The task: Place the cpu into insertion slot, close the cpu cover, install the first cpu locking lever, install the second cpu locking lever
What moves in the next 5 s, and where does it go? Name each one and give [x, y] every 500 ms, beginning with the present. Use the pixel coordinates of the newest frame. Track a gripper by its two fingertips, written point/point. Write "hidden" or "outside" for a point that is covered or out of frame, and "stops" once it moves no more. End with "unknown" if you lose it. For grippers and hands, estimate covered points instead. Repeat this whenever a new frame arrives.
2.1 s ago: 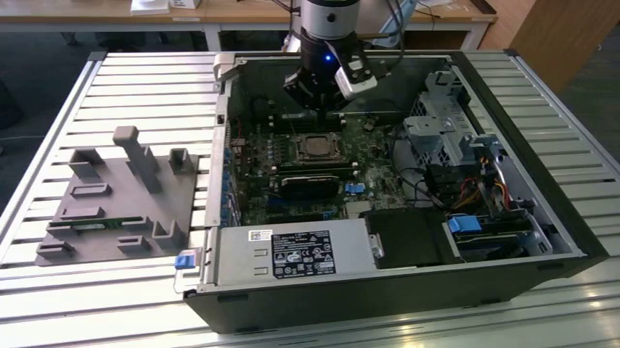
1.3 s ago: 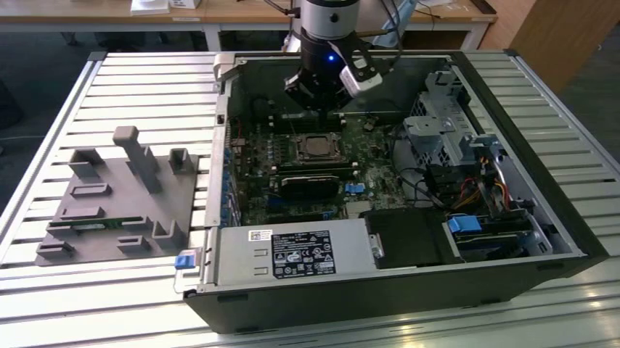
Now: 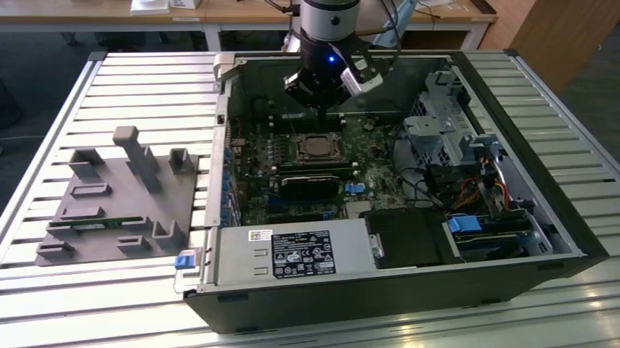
gripper: [319, 125]/[319, 125] [314, 126]/[313, 126] [310, 126]/[309, 126] [305, 126]/[305, 126] [303, 126]/[302, 126] [298, 126]/[298, 126] [290, 127]/[290, 127] [285, 127]/[285, 127] [283, 126]/[282, 126] stops

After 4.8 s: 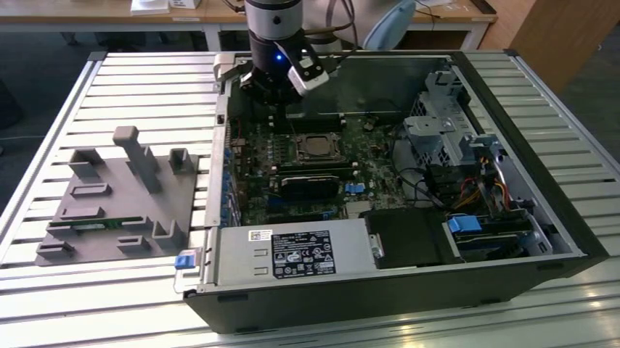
metal cpu locking lever: [293, 127] [293, 126] [294, 126] [300, 126] [308, 127] stops
gripper: [281, 123]/[281, 123] [281, 122]/[281, 122] [285, 122]/[285, 122] [294, 122]/[294, 122] [298, 122]/[298, 122] [298, 122]/[298, 122] [299, 122]/[299, 122] [300, 122]/[300, 122] [300, 121]/[300, 121] [301, 121]/[301, 121] [305, 122]/[305, 122]

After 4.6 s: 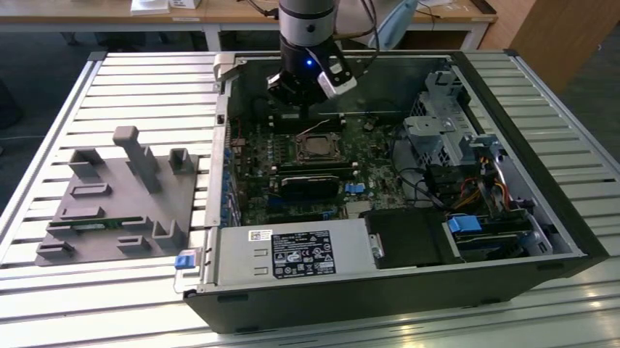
metal cpu locking lever: [342, 150] [342, 150] [342, 150] [342, 150] [341, 150] [334, 151] [328, 151] [322, 152] stops
gripper: [302, 121]/[302, 121] [306, 122]/[306, 122] [309, 124]/[309, 124] [311, 126]/[311, 126] [313, 126]/[313, 126] [314, 127]/[314, 127] [316, 127]/[316, 127] [317, 127]/[317, 128] stops

